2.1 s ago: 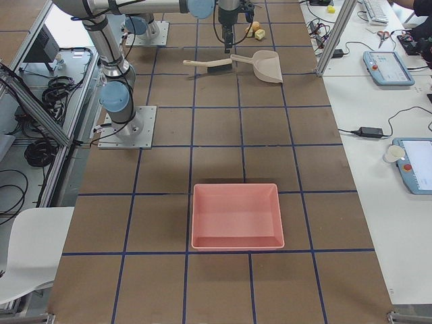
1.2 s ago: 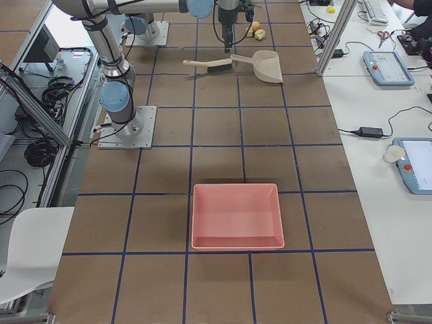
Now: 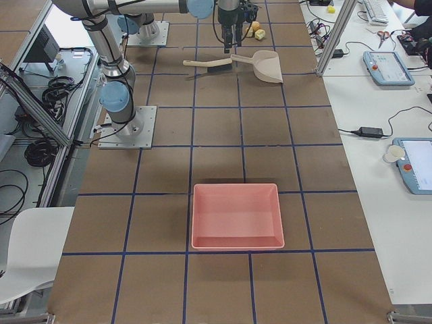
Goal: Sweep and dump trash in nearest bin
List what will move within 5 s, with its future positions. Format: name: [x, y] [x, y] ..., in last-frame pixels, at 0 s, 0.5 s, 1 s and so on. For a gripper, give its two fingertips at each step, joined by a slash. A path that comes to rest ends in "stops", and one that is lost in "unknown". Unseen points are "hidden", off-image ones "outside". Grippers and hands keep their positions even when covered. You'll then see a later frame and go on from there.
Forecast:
beige dustpan: [263, 65] [263, 65] [263, 65] [263, 66] [265, 66] [270, 57] [272, 44] [272, 31] [265, 23] [259, 16] [252, 13]
robot's left gripper: [240, 37]/[239, 47] [239, 50]/[239, 60] [237, 56]/[237, 65] [237, 59]/[237, 65] [238, 60]/[237, 64] [242, 54]/[242, 57] [246, 38]/[246, 41] [245, 21]/[243, 24] [240, 7]/[237, 9] outside outside
robot's right gripper: [225, 39]/[227, 52] [225, 39]/[227, 52] [225, 39]/[227, 52] [225, 39]/[227, 52] [224, 39]/[226, 52] [224, 39]/[226, 52] [220, 40]/[222, 54] [209, 39]/[211, 52] [198, 44]/[200, 57] [194, 55]/[197, 66] [192, 59]/[195, 70]

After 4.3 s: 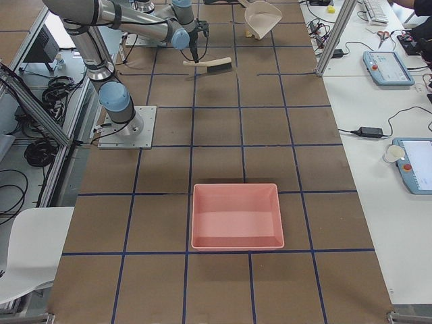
beige dustpan: [261, 18] [255, 15] [248, 12] [242, 9] [242, 9] [243, 10] [245, 11] [246, 13] [246, 16] [247, 19] [248, 22]
beige hand brush with black bristles: [212, 65] [212, 65] [212, 64] [212, 64] [211, 63] [215, 60] [219, 56] [223, 52] [228, 48] [234, 43] [239, 40]
robot's left gripper: [238, 1]/[235, 3] outside outside outside outside outside outside outside outside [243, 2]/[239, 2] [244, 5]/[239, 5]
robot's right gripper: [194, 52]/[197, 63] [193, 57]/[196, 68] [190, 60]/[194, 71] [190, 61]/[194, 70] [192, 63]/[193, 67] [195, 60]/[196, 63] [201, 50]/[201, 54] [203, 44]/[202, 47] [212, 36]/[210, 38] [220, 29]/[217, 31] [224, 28]/[222, 29]

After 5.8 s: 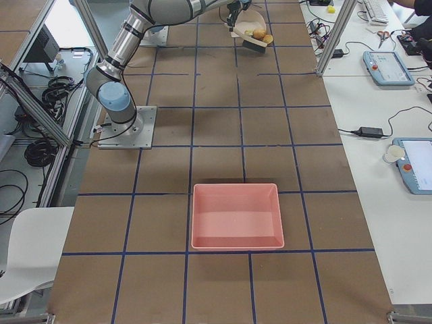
beige dustpan: [249, 23] [249, 23] [250, 22] [250, 22] [249, 22] [248, 22] [248, 22] [249, 21] [250, 16] [252, 11] [252, 7]
beige hand brush with black bristles: [251, 42] [251, 39] [251, 36] [250, 31] [246, 24] [242, 18] [230, 27] [219, 39] [218, 51] [216, 63] [215, 71]
yellow sponge piece: [248, 33] hidden hidden hidden hidden [238, 26] [238, 26] [238, 25] [239, 20] [240, 15] [241, 11]
round orange-brown food piece: [259, 34] [257, 31] [254, 28] [252, 26] hidden hidden hidden [245, 18] [246, 13] [246, 8] [246, 5]
pale yellow bread piece: [267, 39] hidden hidden hidden hidden [255, 24] [255, 23] [255, 21] [255, 16] [256, 10] [257, 7]
robot's left gripper: [243, 6]/[239, 6] [243, 6]/[239, 6] [243, 6]/[239, 6] [243, 6]/[239, 6] [243, 6]/[239, 6] [243, 6]/[239, 6] [243, 6]/[238, 6] [243, 5]/[239, 6] [244, 5]/[239, 6] [243, 3]/[239, 3] outside
robot's right gripper: [233, 31]/[231, 33] [238, 32]/[237, 35] [240, 34]/[240, 36] [229, 27]/[230, 30] [224, 18]/[225, 20] [225, 16]/[226, 19] [213, 20]/[214, 23] [196, 37]/[196, 40] [195, 56]/[195, 60] [194, 65]/[195, 69] [194, 66]/[194, 70]

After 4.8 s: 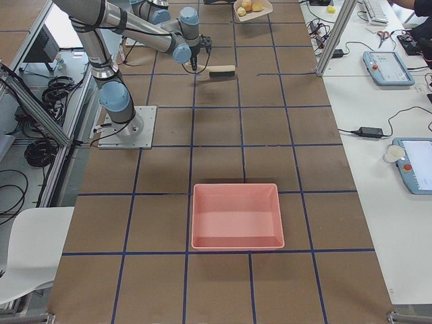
robot's right gripper: [194, 67]/[195, 70] [193, 64]/[193, 68] [193, 64]/[193, 68] [193, 61]/[194, 71] [203, 53]/[203, 65] [215, 46]/[216, 58] [224, 45]/[228, 58] [219, 37]/[221, 50] [217, 32]/[219, 46] [216, 31]/[218, 44] [205, 20]/[207, 34]

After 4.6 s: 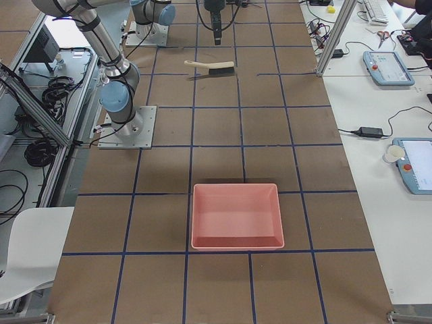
beige dustpan: hidden hidden hidden hidden hidden hidden [260, 31] [262, 44] [263, 57] [263, 65] [262, 66]
robot's left gripper: outside outside outside outside outside outside/[230, 1] [235, 15]/[233, 18] [239, 36]/[238, 39] [238, 53]/[238, 56] [237, 56]/[236, 59] [237, 57]/[236, 60]
robot's right gripper: [216, 30]/[218, 44] [204, 20]/[205, 33] [199, 22]/[201, 35] [210, 29]/[212, 42] [248, 54]/[251, 67] [233, 35]/[235, 47] [227, 35]/[229, 49] [229, 42]/[231, 56] [230, 42]/[232, 57] [231, 43]/[233, 58] [230, 38]/[232, 52]

